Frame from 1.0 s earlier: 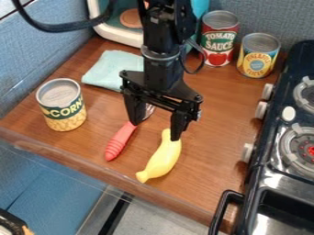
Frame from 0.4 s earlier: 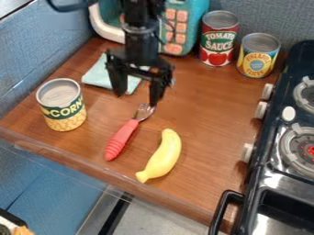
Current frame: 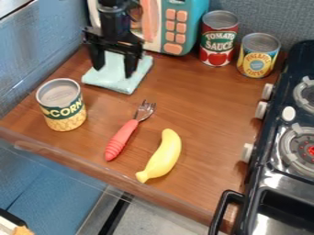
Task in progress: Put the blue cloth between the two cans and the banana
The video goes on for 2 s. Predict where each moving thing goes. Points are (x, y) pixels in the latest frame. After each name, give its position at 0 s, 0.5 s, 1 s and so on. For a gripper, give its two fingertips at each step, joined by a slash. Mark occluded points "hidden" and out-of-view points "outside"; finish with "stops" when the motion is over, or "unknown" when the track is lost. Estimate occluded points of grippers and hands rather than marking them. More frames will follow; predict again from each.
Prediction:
light blue cloth: (118, 71) (118, 71) (131, 74) (165, 82) (199, 90)
black robot gripper: (98, 70)/(128, 78) (95, 68)/(123, 74) (106, 71)/(133, 76) (139, 79)/(168, 85) (172, 87)/(202, 94)

